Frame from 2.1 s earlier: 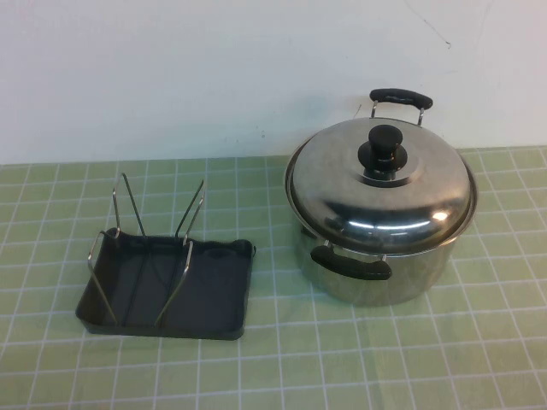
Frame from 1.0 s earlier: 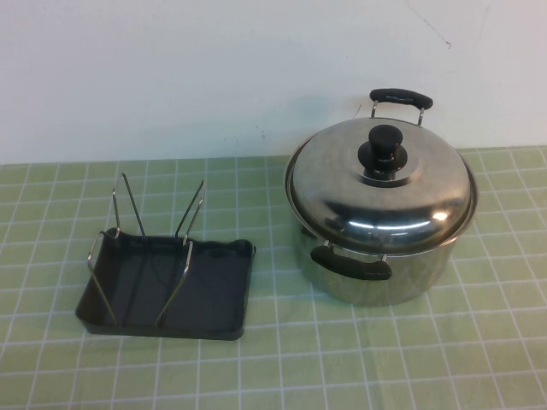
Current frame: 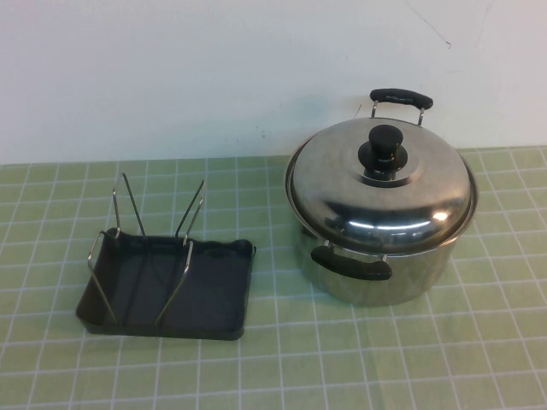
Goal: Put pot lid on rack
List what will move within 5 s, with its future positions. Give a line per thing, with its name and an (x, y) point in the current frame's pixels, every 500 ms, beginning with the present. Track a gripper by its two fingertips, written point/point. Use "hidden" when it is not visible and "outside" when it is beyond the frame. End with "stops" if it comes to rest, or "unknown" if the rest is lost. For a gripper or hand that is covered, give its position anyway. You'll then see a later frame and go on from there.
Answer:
steel pot lid with black knob: (381, 182) (381, 182) (381, 182) (381, 182) (381, 182) (381, 182) (380, 181) (346, 97) (147, 231) (82, 272) (51, 289)
robot's left gripper: outside outside outside outside outside outside outside outside (44, 357)/outside (15, 365)/(4, 367) (43, 360)/(39, 363)
robot's right gripper: outside outside outside (515, 64)/(515, 64) (378, 119)/(408, 94) (364, 154)/(402, 122) (373, 143)/(395, 127) outside (126, 174)/(143, 114) (66, 250)/(84, 197) (26, 247)/(63, 133)

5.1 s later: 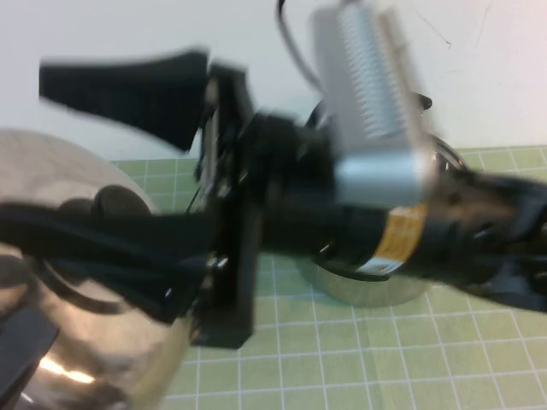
steel pot lid with black knob: (44, 292) (104, 159) (142, 132) (148, 183) (149, 199) (151, 215) (151, 227) stops
robot's left gripper: (36, 336)/(35, 338) (132, 177)/(138, 176) (166, 176)/(172, 179) (169, 224)/(174, 227) (181, 245)/(186, 248) (171, 233)/(201, 247) (92, 122)/(132, 141) outside outside outside outside
robot's right gripper: (19, 215)/(59, 89) outside outside (477, 16)/(478, 15) (479, 14)/(479, 13) (474, 25)/(474, 25) outside outside outside outside outside

